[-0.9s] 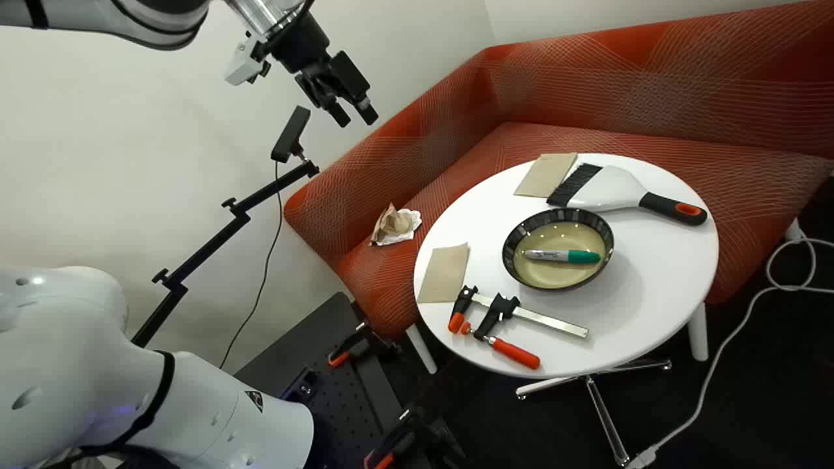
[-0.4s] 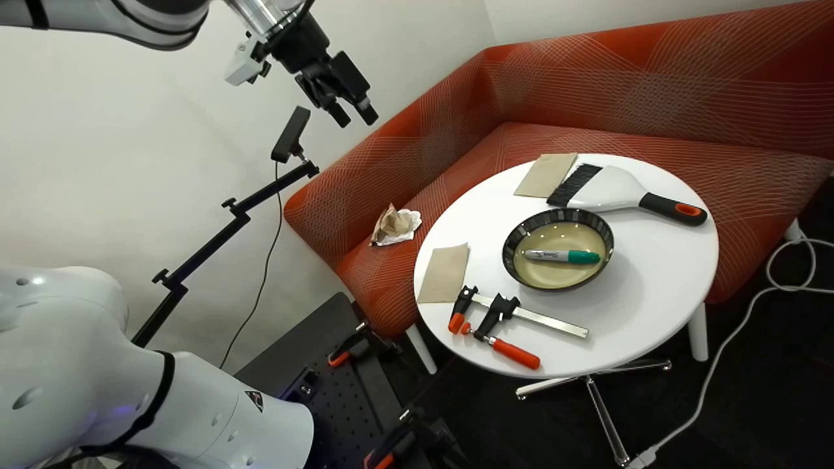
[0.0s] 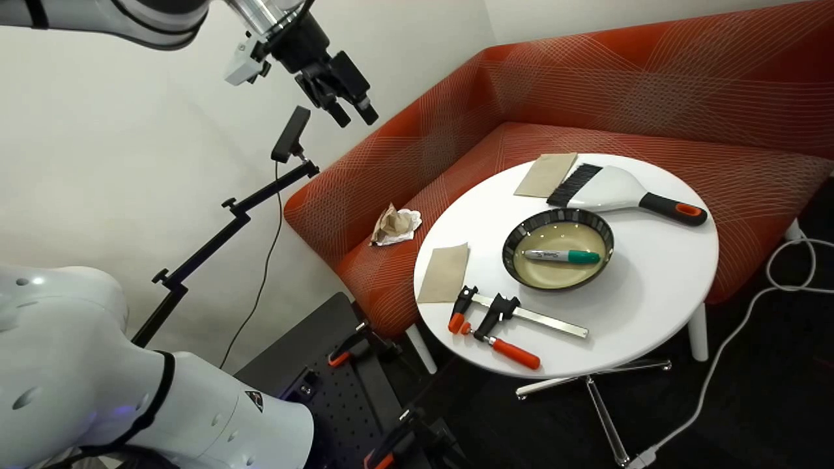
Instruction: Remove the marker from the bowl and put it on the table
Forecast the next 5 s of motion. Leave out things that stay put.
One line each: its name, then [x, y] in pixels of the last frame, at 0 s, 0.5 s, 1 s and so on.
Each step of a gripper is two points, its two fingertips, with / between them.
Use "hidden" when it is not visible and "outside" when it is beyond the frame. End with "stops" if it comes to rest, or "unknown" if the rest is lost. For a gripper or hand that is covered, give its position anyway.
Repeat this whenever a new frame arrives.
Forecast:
gripper: [374, 120]/[348, 123] [374, 120]/[348, 123] [419, 122]/[395, 119] [502, 159]/[484, 140] [520, 179]/[507, 155] [522, 182]/[510, 157] [541, 206]/[532, 176] [557, 238]/[554, 204] [565, 260]/[565, 225] [573, 273]/[573, 242] [574, 266]/[574, 255]

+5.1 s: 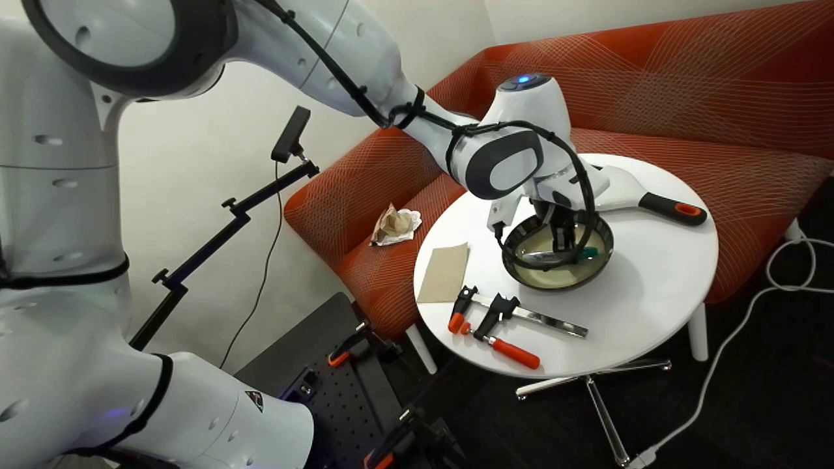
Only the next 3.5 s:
green-capped marker: [560, 257] [551, 225] [513, 199] [471, 207] [446, 221] [446, 225] [448, 220] [464, 224]
gripper: [573, 263]/[573, 254] [566, 230]/[566, 221] [528, 200]/[526, 193] [485, 206]/[482, 201] [458, 218]/[453, 215] [456, 222]/[450, 220] [456, 214]/[451, 212] [467, 214]/[450, 208]

